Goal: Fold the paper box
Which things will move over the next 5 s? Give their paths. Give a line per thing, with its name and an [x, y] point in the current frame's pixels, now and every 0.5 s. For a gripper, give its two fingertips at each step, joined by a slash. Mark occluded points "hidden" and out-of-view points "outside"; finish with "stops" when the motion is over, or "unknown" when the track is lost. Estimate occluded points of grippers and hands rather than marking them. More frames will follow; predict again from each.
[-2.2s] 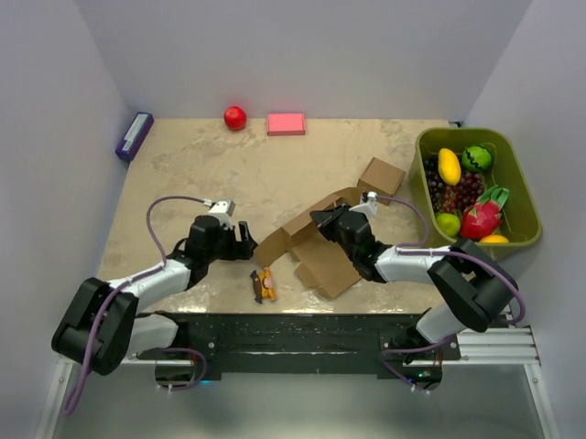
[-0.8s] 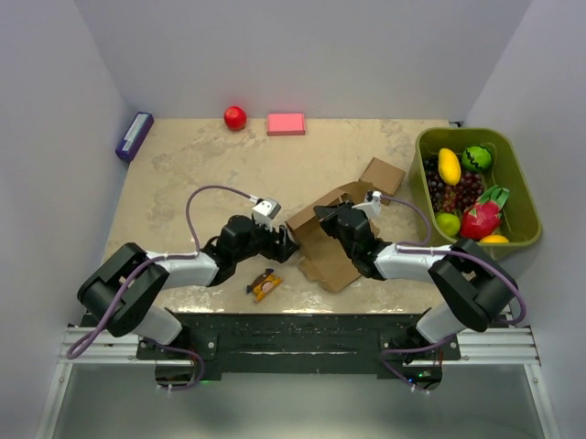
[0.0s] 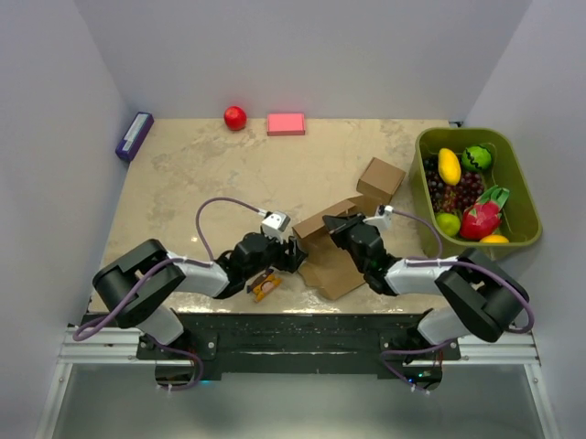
unfolded brown cardboard box: [334, 246] [337, 249] [339, 250] [340, 251] [343, 250] [340, 253] [329, 259] [318, 259] stops
robot's left gripper: [290, 244]/[307, 252] [293, 247]/[308, 256] [296, 251]/[311, 260] [300, 248]/[315, 257] [303, 246]/[317, 252] [305, 242]/[312, 244] [297, 237]/[300, 238] [289, 236]/[291, 237] stops
robot's right gripper: [325, 217]/[325, 217] [329, 222]/[329, 222] [332, 225]/[332, 225] [333, 225]/[333, 226] [334, 225]/[334, 225] [336, 224]/[336, 224] [331, 228]/[339, 239] [327, 237]/[340, 246] [314, 231]/[322, 234] [317, 232]/[324, 235] [318, 227]/[338, 230]

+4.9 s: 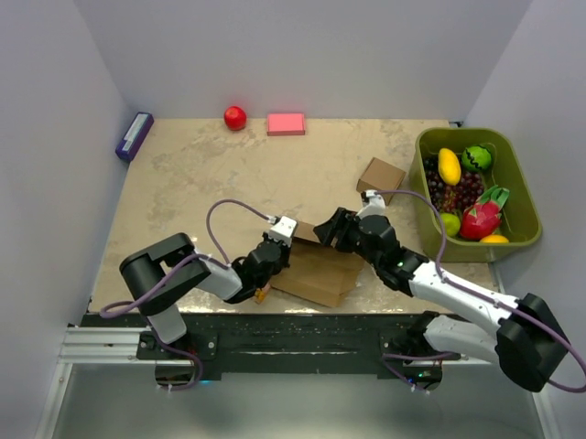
robot's left gripper: [289, 238]/[291, 239] [289, 238]/[291, 239] [290, 238]/[292, 238] [290, 237]/[292, 237] [289, 230]/[291, 230] [288, 230]/[290, 230] [273, 227]/[298, 234] [261, 205]/[286, 212] [275, 208]/[294, 214] [281, 217]/[295, 221] [286, 219]/[296, 222]
robot's right gripper: [315, 229]/[333, 231] [320, 238]/[334, 247] [332, 233]/[338, 243] [336, 230]/[338, 235] [338, 230]/[338, 230] [337, 230]/[337, 231] [329, 222]/[340, 238] [316, 221]/[338, 228] [331, 218]/[356, 223] [342, 230]/[362, 236] [336, 232]/[353, 239]

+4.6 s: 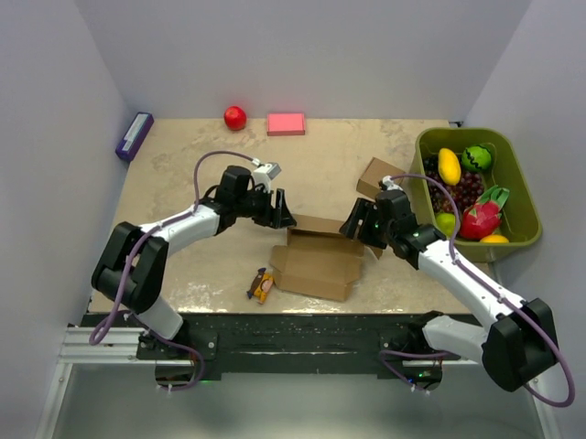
unfolded brown cardboard box: [319, 256] [316, 252] [314, 248] [299, 237] [291, 233] [296, 237] [309, 246] [308, 251] [311, 251] [311, 250] [310, 245]
robot's left gripper: [282, 218]/[295, 222] [286, 220]/[296, 223] [284, 217]/[294, 220] [268, 209]/[278, 210] [257, 204]/[268, 205] [258, 204]/[269, 205] [245, 185]/[263, 190] [271, 191]/[290, 203] [313, 244]/[327, 255] [300, 259]/[315, 267] [284, 230]/[300, 236]
robot's right gripper: [341, 229]/[361, 236] [335, 231]/[351, 238] [327, 221]/[337, 226] [314, 209]/[318, 212] [302, 204]/[308, 208] [305, 208]/[318, 216] [317, 218]/[335, 223] [314, 219]/[337, 223] [325, 224]/[353, 225] [335, 215]/[365, 215] [344, 221]/[375, 222]

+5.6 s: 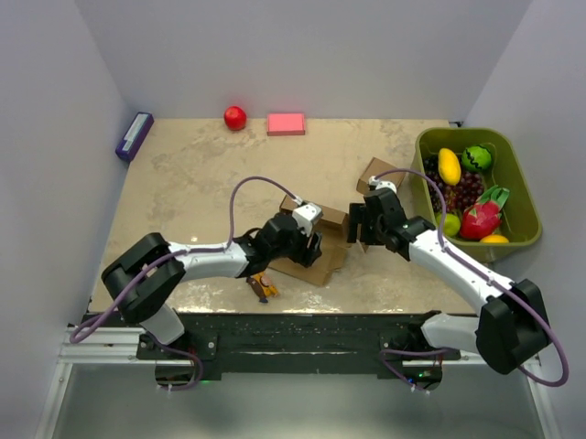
robot's left gripper: [305, 240]/[320, 251] [309, 252]/[322, 261] stops
robot's right gripper: [350, 235]/[377, 235] [364, 240]/[371, 240] [369, 224]/[374, 223] [359, 212]/[379, 213] [335, 252]/[337, 253] [339, 257]/[341, 257] [334, 251]/[350, 253] [338, 236]/[351, 239] [338, 232]/[350, 236] [337, 228]/[346, 231] [334, 224]/[341, 226]

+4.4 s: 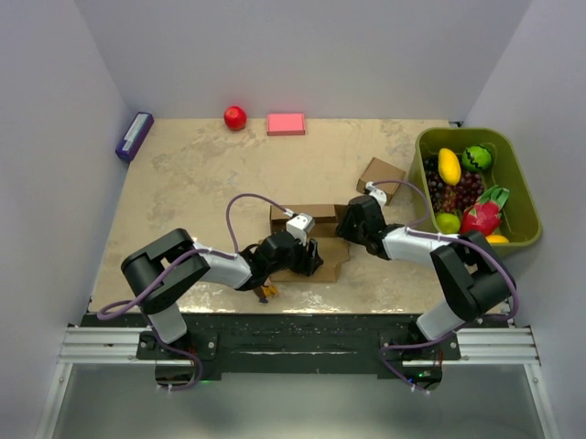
robot's left gripper: [309, 254]/[322, 261] [310, 254]/[322, 261] [310, 254]/[322, 261] [310, 254]/[322, 261] [310, 254]/[322, 261] [310, 254]/[323, 261] [311, 254]/[323, 260] [309, 254]/[323, 261] [302, 248]/[320, 260] [300, 217]/[316, 237] [293, 213]/[305, 233]
robot's right gripper: [337, 228]/[347, 231] [336, 225]/[344, 228] [323, 230]/[329, 232] [339, 229]/[350, 232] [339, 229]/[346, 231] [333, 224]/[339, 226] [322, 233]/[328, 234] [322, 229]/[343, 231] [349, 225]/[373, 229] [346, 221]/[364, 222] [346, 219]/[356, 219]

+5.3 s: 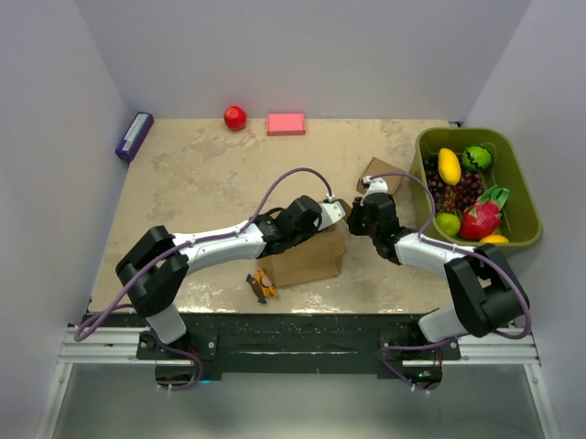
unfolded brown cardboard box: [304, 244] [305, 242] [305, 242] [304, 243] [299, 244] [292, 237] [287, 212] [288, 191] [287, 191] [287, 196] [289, 212]
robot's left gripper: [296, 217]/[302, 228] [298, 218]/[302, 225] [298, 218]/[302, 224] [299, 218]/[302, 224] [297, 216]/[303, 226] [292, 208]/[308, 224] [293, 246]/[304, 255] [289, 231]/[299, 238] [280, 226]/[288, 230] [291, 227]/[298, 230] [313, 238]/[318, 242]
robot's right gripper: [348, 219]/[351, 219] [347, 219]/[348, 219] [345, 218]/[349, 218] [343, 222]/[343, 222] [339, 224]/[339, 224] [337, 223]/[337, 223] [336, 220]/[336, 220] [336, 220]/[336, 220] [335, 219]/[335, 219] [331, 213]/[331, 213] [328, 215]/[328, 215]

